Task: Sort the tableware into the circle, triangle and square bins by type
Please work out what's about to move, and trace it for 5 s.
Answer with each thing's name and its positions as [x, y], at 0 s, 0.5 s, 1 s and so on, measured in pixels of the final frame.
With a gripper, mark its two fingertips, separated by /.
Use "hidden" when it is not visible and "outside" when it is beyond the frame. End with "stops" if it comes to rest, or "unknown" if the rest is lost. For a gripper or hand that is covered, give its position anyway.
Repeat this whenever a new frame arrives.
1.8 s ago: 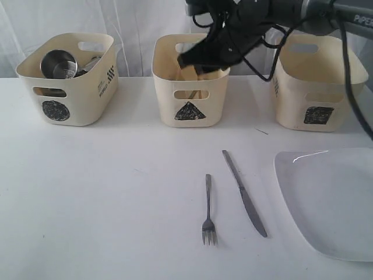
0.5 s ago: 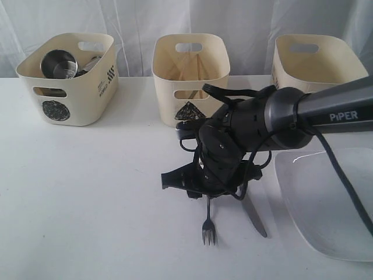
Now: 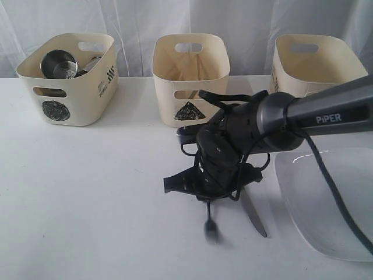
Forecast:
metal fork: [209, 208] [204, 143] [214, 53] [202, 56] [200, 73] hidden hidden hidden hidden hidden hidden
metal table knife: [245, 194] [245, 194] [245, 194] [245, 194] [245, 194] [245, 194] [245, 194] [245, 194] [245, 194] [241, 195] [227, 135]
robot's right gripper: [202, 200]/[208, 199] [197, 125]/[201, 125] [205, 19]/[208, 20] [198, 40]/[201, 41] [209, 25]/[222, 24] [209, 144]/[222, 137] [224, 167]/[244, 156] [220, 166]/[244, 159] [221, 175]/[244, 170] [227, 174]/[233, 173] [216, 117]/[222, 116]

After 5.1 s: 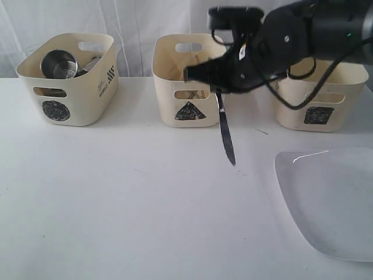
metal table knife: [224, 120] [228, 47] [207, 21] hidden hidden hidden hidden hidden hidden hidden hidden
white square plate: [333, 203] [333, 203] [333, 203] [333, 203] [333, 203] [333, 203] [333, 203] [334, 203] [328, 197] [297, 169] [262, 122]
robot's right gripper: [212, 86]/[219, 86] [234, 10]/[240, 13] outside [201, 18]/[213, 21] [238, 126]/[252, 115] [286, 234]/[302, 199] [297, 259]/[315, 226] [304, 251]/[317, 232] [302, 243]/[308, 238] [259, 189]/[261, 188] [240, 145]/[243, 143]

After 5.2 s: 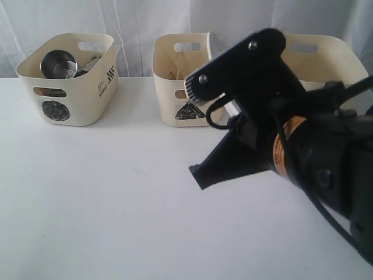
white square plate: [251, 102] [347, 35] [332, 12] [315, 38] [308, 49] [301, 59] [296, 66] stops
robot's right gripper: [236, 118]/[239, 116] outside outside [275, 5]/[278, 5] [279, 23]/[281, 22] [277, 30]/[280, 29] [293, 11]/[305, 8] [366, 6]/[366, 6] outside outside outside

